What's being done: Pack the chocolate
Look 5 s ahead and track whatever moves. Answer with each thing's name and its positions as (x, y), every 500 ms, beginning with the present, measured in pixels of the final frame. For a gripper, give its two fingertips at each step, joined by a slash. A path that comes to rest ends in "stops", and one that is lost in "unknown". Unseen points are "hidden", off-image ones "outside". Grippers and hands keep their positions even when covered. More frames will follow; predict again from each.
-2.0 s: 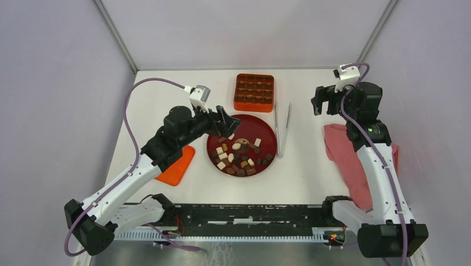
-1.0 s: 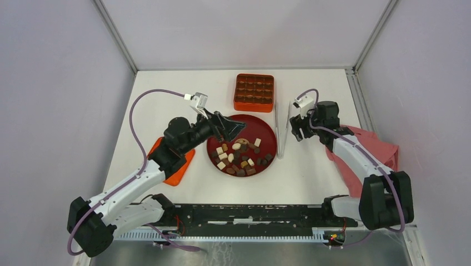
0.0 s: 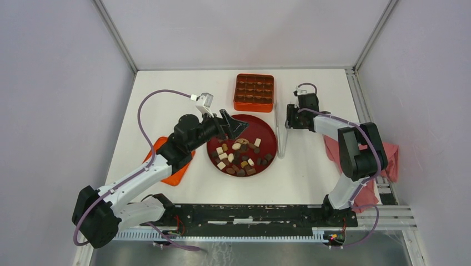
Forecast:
metal tongs with white handle: (283, 129) (291, 129) (300, 130) (302, 118) (287, 115) (278, 118) (272, 119) (260, 116) (260, 108) (260, 103) (259, 103)
robot's left gripper: (234, 122)/(248, 123) (234, 121)/(248, 123) (237, 123)/(248, 126) (245, 121)/(250, 127) (262, 127)/(265, 143) (271, 116)/(275, 130) (284, 115)/(284, 115) (259, 110)/(259, 110) (259, 98)/(259, 98) (259, 93)/(259, 93) (256, 92)/(256, 92)
robot's right gripper: (287, 124)/(296, 124) (296, 125)/(300, 125) (305, 127)/(305, 127) (306, 116)/(306, 116) (285, 114)/(285, 114) (277, 118)/(277, 118) (276, 120)/(277, 119) (277, 125)/(280, 107) (264, 129)/(264, 116) (259, 124)/(256, 115) (258, 124)/(256, 116)

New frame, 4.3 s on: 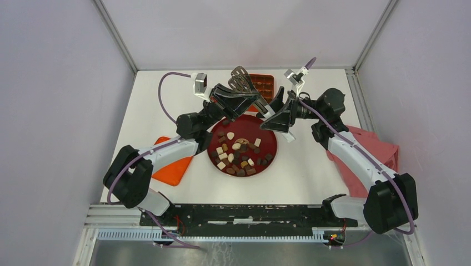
metal tongs with white handle: (261, 103) (260, 103) (259, 102) (260, 101) (266, 97) (273, 107) (280, 134) (285, 145) (283, 148) (282, 147) (281, 143)
robot's left gripper: (259, 94)/(259, 94) (256, 93)/(256, 93) (256, 92)/(256, 92) (253, 86)/(252, 94) (227, 89)/(227, 100) (212, 107)/(227, 114) (191, 118)/(211, 123) (188, 124)/(208, 129) stops
robot's right gripper: (259, 125)/(256, 115) (258, 124)/(256, 116) (258, 123)/(257, 117) (258, 123)/(257, 117) (266, 117)/(266, 112) (273, 124)/(277, 118) (284, 145)/(287, 138) (288, 155)/(290, 149) (288, 157)/(289, 151) (286, 158)/(288, 153) (285, 153)/(287, 148)

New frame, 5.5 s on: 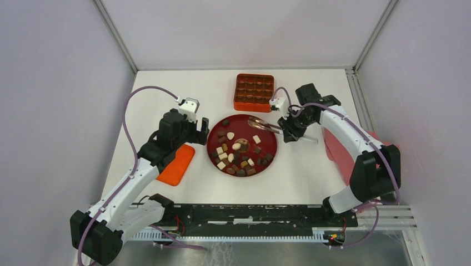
metal tongs with white handle: (282, 130) (278, 98) (269, 86) (266, 84) (265, 86) (264, 87) (263, 87) (273, 110) (283, 135) (285, 145) (285, 149)
brown chocolate piece: (252, 121) (252, 84) (246, 72) (244, 72) (243, 74) (242, 77) stops
robot's right gripper: (285, 140)/(287, 136) (276, 100)/(279, 97) (269, 94)/(271, 91) (264, 97)/(266, 95) (265, 97)/(268, 95) (265, 97)/(268, 95) (264, 98)/(268, 95) (271, 101)/(274, 98) (285, 146)/(287, 142) (288, 158)/(290, 154) (286, 160)/(290, 155)

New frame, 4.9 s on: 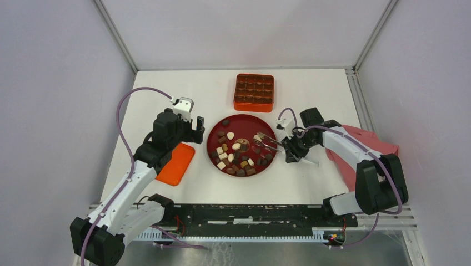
metal tongs with white handle: (285, 149) (286, 147) (286, 146) (285, 142) (286, 140) (287, 145) (287, 145) (287, 145) (289, 145) (288, 145) (286, 141)
robot's right gripper: (286, 161)/(290, 156) (287, 158)/(291, 153) (288, 156)/(291, 152) (285, 147)/(288, 143) (288, 150)/(291, 146) (289, 155)/(293, 150) stops

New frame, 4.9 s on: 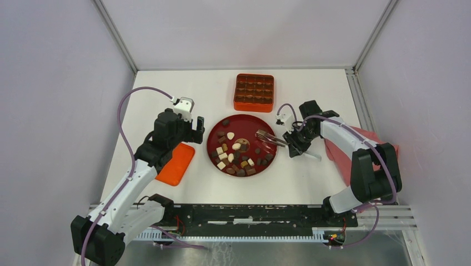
metal tongs with white handle: (287, 145) (279, 118) (273, 94) (272, 86) (271, 89) (271, 88) (273, 88) (276, 95) (278, 118) (280, 141) (288, 140)
white rectangular chocolate piece: (259, 134) (252, 105) (249, 79) (251, 71) (250, 75) (250, 77) (249, 82) stops
robot's left gripper: (183, 123)/(203, 128) (183, 123)/(203, 128) (183, 123)/(203, 129) (182, 124)/(202, 129) (182, 124)/(202, 129) (182, 124)/(202, 129) (182, 124)/(202, 129) (188, 123)/(207, 128) (196, 119)/(211, 125) (201, 125)/(217, 129) (219, 131)/(227, 134)
robot's right gripper: (291, 155)/(293, 152) (285, 140)/(287, 137) (275, 98)/(278, 96) (273, 98)/(276, 96) (273, 98)/(276, 96) (273, 99)/(276, 96) (273, 99)/(276, 96) (281, 98)/(285, 95) (287, 136)/(289, 131) (285, 155)/(286, 150) (275, 132)/(276, 128)

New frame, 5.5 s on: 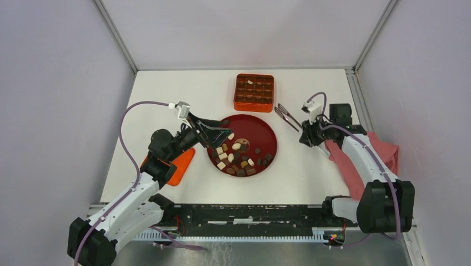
metal tongs with white handle: (300, 129) (305, 138) (303, 136) (301, 133) (290, 115) (281, 108) (277, 109) stops
robot's left gripper: (222, 121)/(232, 129) (217, 124)/(229, 131) (217, 125)/(229, 132) (216, 126)/(228, 133) (235, 128)/(243, 132) (269, 104)/(283, 96) (270, 108)/(280, 102) (276, 106)/(278, 103) (278, 107)/(281, 103) (275, 111)/(283, 100) (251, 113)/(264, 101)
robot's right gripper: (300, 140)/(304, 137) (305, 149)/(311, 146) (303, 146)/(312, 141) (304, 144)/(306, 142) (292, 124)/(293, 122) (283, 115)/(284, 113) (280, 117)/(281, 114) (277, 122)/(282, 115) (276, 123)/(279, 119) stops

